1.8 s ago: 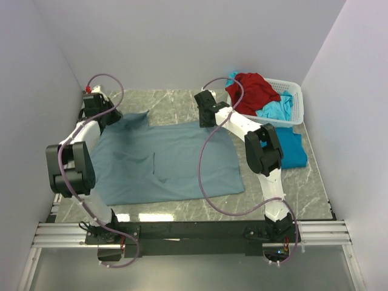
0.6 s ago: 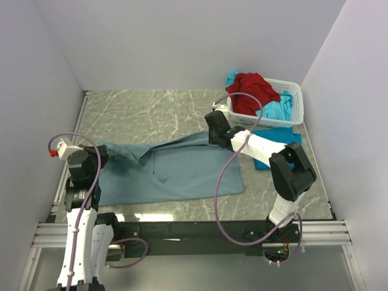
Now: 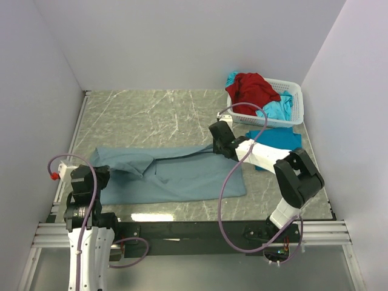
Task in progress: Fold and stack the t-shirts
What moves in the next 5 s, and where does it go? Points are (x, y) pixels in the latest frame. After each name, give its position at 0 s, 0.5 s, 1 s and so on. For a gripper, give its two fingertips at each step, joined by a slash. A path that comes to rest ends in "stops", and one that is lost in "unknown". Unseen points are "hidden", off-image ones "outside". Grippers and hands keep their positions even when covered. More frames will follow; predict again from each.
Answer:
grey-blue t-shirt: (169, 175) (170, 176) (170, 176) (169, 176) (167, 176) (165, 175) (163, 170) (162, 164) (167, 162) (173, 158) (173, 157)
robot's left gripper: (106, 167)/(106, 167) (107, 185)/(110, 176) (103, 180)/(110, 160) (116, 164)/(123, 146) (116, 163)/(121, 145) (110, 161)/(116, 144) (113, 146)/(120, 130) (120, 132)/(128, 117) (139, 114)/(148, 102) (180, 105)/(192, 99) (162, 97)/(175, 92)
robot's right gripper: (219, 147)/(219, 147) (220, 149)/(221, 149) (219, 146)/(234, 147) (209, 148)/(224, 146) (224, 159)/(240, 159) (241, 170)/(258, 174) (208, 151)/(223, 152) (203, 162)/(217, 162) (193, 184)/(207, 181) (184, 204)/(197, 195) (202, 167)/(218, 165)

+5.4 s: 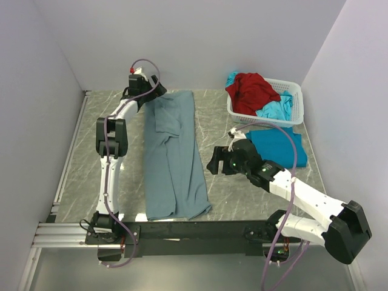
robot's left gripper: (154, 95)/(166, 89) (138, 86)/(153, 78) (142, 152)/(155, 141) (144, 160)/(156, 148) (152, 162)/(164, 152) (153, 165)/(165, 155) (153, 166)/(165, 156) (153, 167)/(165, 157) (152, 166)/(164, 156) (148, 177)/(160, 167) (146, 181)/(159, 171)
robot's right gripper: (207, 166)/(223, 165) (189, 174)/(204, 167) (173, 146)/(183, 143) (178, 141)/(181, 140) (180, 140)/(180, 140) (178, 138)/(178, 138) (176, 135)/(176, 135) (171, 138)/(180, 136) (176, 168)/(184, 163) (177, 212)/(181, 204) (181, 215)/(184, 208)

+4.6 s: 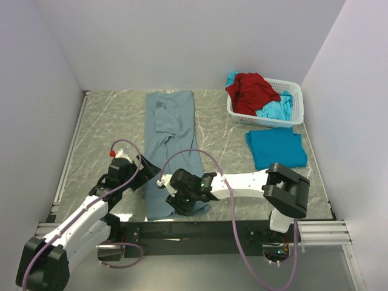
grey-blue t-shirt: (173, 157) (173, 157) (173, 157) (173, 157) (173, 157) (173, 157) (173, 157) (173, 157) (173, 157) (172, 150) (172, 140)
robot's left gripper: (147, 179)/(160, 169) (146, 181)/(159, 171) (146, 182)/(159, 172) (145, 185)/(158, 175) (144, 193)/(157, 179) (146, 208)/(159, 194) (150, 216)/(158, 208) (151, 217)/(154, 214) (155, 213)/(155, 213) (158, 196)/(158, 196) (155, 163)/(155, 163)
robot's right gripper: (179, 214)/(182, 206) (182, 214)/(184, 209) (184, 210)/(184, 210) (176, 207)/(176, 207) (172, 214)/(180, 203) (190, 194)/(206, 187) (199, 207)/(213, 204) (202, 210)/(209, 209) (204, 212)/(205, 212) (196, 187)/(196, 187) (196, 166)/(196, 166)

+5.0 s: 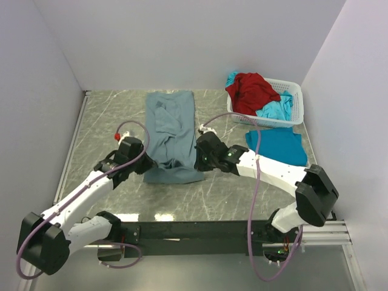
robot's left gripper: (155, 163)/(155, 163) (156, 144)/(156, 144) (154, 139)/(154, 139) (153, 140)/(154, 140) (147, 135)/(152, 132) (125, 141)/(138, 129) (132, 175)/(145, 162) (139, 173)/(149, 164) (144, 172)/(149, 167) (149, 168)/(149, 168) (151, 181)/(151, 181)
robot's right gripper: (196, 166)/(196, 166) (193, 147)/(194, 147) (193, 142)/(193, 142) (191, 141)/(192, 141) (185, 140)/(199, 140) (199, 141)/(216, 142) (195, 160)/(210, 161) (195, 166)/(207, 167) (198, 168)/(204, 168) (200, 168)/(200, 168) (205, 180)/(205, 180)

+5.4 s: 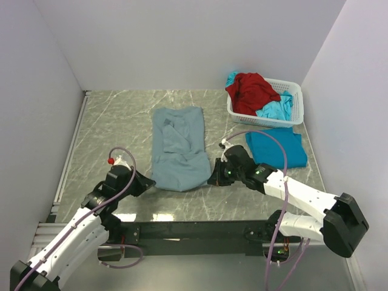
grey-blue t-shirt: (180, 150) (178, 136) (177, 132) (175, 129) (174, 126) (174, 124) (174, 124) (175, 129) (179, 148) (184, 164) (184, 164)
robot's left gripper: (154, 181)/(154, 181) (152, 151)/(152, 151) (148, 128)/(148, 128) (148, 115)/(148, 115) (151, 105)/(151, 105) (150, 103)/(158, 96) (153, 101)/(164, 93) (159, 126)/(169, 117) (161, 154)/(172, 146) (146, 158)/(160, 148) (131, 148)/(147, 138)
robot's right gripper: (208, 182)/(208, 182) (206, 152)/(206, 152) (205, 132)/(205, 132) (203, 124)/(203, 124) (203, 112)/(203, 112) (197, 106)/(207, 110) (192, 109)/(204, 112) (177, 138)/(189, 139) (187, 163)/(199, 162) (198, 159)/(215, 156) (207, 155)/(225, 154)

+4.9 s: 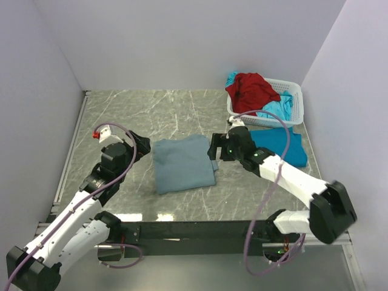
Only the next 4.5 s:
grey-blue t-shirt: (184, 164) (184, 164) (184, 164) (191, 164) (209, 163) (236, 157) (253, 148) (263, 140) (268, 135) (269, 135)
robot's left gripper: (131, 149)/(147, 139) (129, 150)/(144, 140) (129, 152)/(145, 141) (121, 152)/(135, 140) (119, 153)/(132, 138) (113, 147)/(126, 131) (110, 146)/(124, 130) stops
robot's right gripper: (208, 153)/(226, 152) (201, 159)/(217, 157) (200, 161)/(208, 160) (202, 161)/(204, 160) (227, 159)/(229, 159) (255, 149)/(257, 149) (266, 137)/(268, 136) (272, 125)/(274, 125) (275, 120)/(277, 119) (281, 121)/(283, 121)

